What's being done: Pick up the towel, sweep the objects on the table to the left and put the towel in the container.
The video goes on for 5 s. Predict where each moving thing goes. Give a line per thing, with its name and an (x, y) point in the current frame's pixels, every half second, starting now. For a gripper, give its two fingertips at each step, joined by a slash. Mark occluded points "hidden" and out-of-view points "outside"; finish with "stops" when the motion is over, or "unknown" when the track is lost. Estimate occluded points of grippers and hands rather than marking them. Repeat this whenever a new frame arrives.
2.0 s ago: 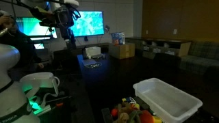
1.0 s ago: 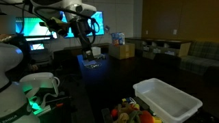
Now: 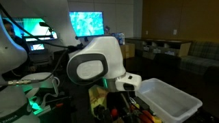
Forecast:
brown plush toy: (124, 110) hidden hidden hidden (124, 110) (124, 110) hidden hidden hidden (124, 105) (123, 102)
white cable: (132, 101) hidden hidden hidden hidden hidden hidden hidden hidden (132, 101) (128, 104)
gripper: outside/(121, 115) outside outside outside outside outside outside outside outside outside outside

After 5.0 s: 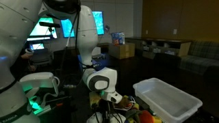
white towel: (106, 119) (100, 105) (99, 96) (100, 91) (100, 90) (108, 100) (116, 110) (123, 120) hidden hidden (136, 122)
brown plush toy: (123, 102) (120, 97) (120, 93) (121, 92) (121, 92) hidden hidden hidden hidden hidden hidden
gripper: outside (99, 106)/(99, 105) (100, 95)/(100, 95) (103, 90)/(104, 89) (103, 88)/(103, 88) (97, 96)/(97, 95) (101, 114)/(101, 113) outside outside outside outside

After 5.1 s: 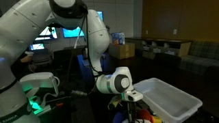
white towel: (136, 122) (126, 116) (116, 106) (107, 96) (105, 89) (105, 92) (105, 95) (120, 105) (141, 115) (152, 118) (152, 121)
brown plush toy: hidden (124, 95) (121, 90) (119, 84) (119, 84) (119, 84) (119, 84) (119, 84) (119, 84) (119, 84) hidden
orange plush toy with green leaves: (142, 114) (137, 106) (130, 100) (124, 95) stops
black board eraser: hidden (97, 89) (97, 89) (96, 87) (93, 84) stops
blue sponge: (118, 118) (111, 107) (105, 98) (99, 91) (98, 87) stops
white cable: hidden (133, 97) (133, 95) (132, 95) (131, 95) (131, 95) (131, 95) (129, 95) (127, 94) stops
wooden pencil: hidden hidden (134, 117) (121, 106) (119, 104) stops
gripper: outside (125, 116)/(125, 116) (118, 105)/(118, 105) (110, 95)/(110, 94) (106, 87)/(106, 86) (106, 83)/(106, 83) (104, 88)/(104, 88) (114, 105)/(114, 104) (139, 119)/(139, 118) outside outside

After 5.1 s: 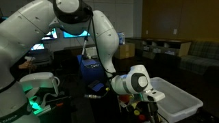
white towel: (152, 122) (150, 120) (147, 117) (142, 113) (129, 103) (118, 92) (114, 87) (116, 89) (122, 97) (131, 109) (138, 114)
brown plush toy: hidden hidden hidden hidden hidden (117, 80) (115, 75) (113, 75) (113, 75) hidden hidden
orange plush toy with green leaves: (124, 96) (124, 96) (124, 96) (123, 96) (118, 94) (108, 87) (103, 83) stops
yellow tub with orange lid: hidden hidden hidden hidden (134, 92) (130, 86) (127, 86) (127, 86) (128, 86) (130, 86) hidden
white cable: (127, 94) hidden hidden hidden hidden (131, 84) (130, 83) (129, 83) (128, 83) (128, 83) hidden
small red lid: (142, 118) hidden hidden hidden hidden (139, 96) stops
wooden pencil: (119, 104) (119, 104) (119, 104) (118, 104) (112, 100) (104, 94) (101, 91) stops
gripper: outside outside outside (142, 112)/(142, 112) (129, 100)/(129, 100) (118, 90)/(118, 90) (113, 84)/(113, 84) (118, 84)/(118, 84) (126, 95)/(126, 94) (134, 111)/(134, 110) (144, 117)/(144, 117)

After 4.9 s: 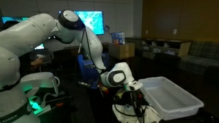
white towel: (137, 114) (140, 114) (138, 108) (134, 102) (130, 95) (125, 88) (127, 81) (131, 76) (135, 70) (129, 80) (120, 91)
yellow tub with orange lid: hidden (130, 86) (130, 86) (129, 86) hidden hidden hidden hidden (125, 85) hidden hidden
dark gray block: hidden hidden hidden (137, 86) (137, 84) (136, 80) (136, 79) (136, 79) (136, 79) hidden hidden
small red lid: (139, 96) hidden hidden hidden hidden hidden hidden hidden (134, 85) hidden hidden
gripper: (142, 117)/(142, 117) (148, 115)/(148, 115) (146, 109)/(146, 109) (141, 101)/(141, 101) (135, 93)/(135, 93) (128, 85)/(128, 85) (126, 80)/(126, 80) (132, 70)/(132, 70) (137, 67)/(137, 66) (133, 76)/(132, 76) (122, 87)/(122, 87)

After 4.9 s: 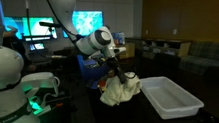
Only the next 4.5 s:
white towel: (121, 89) (118, 94) (124, 88) (142, 80) (157, 77) (166, 80) (174, 92) (175, 102) stops
gripper: (124, 85)/(124, 85) (121, 91)/(121, 90) (128, 85)/(127, 85) (145, 76)/(145, 76) (160, 74)/(159, 74) (170, 77)/(169, 77) (176, 82)/(174, 81) (179, 75)/(173, 73) (177, 68)/(166, 67) (170, 65)/(158, 63)

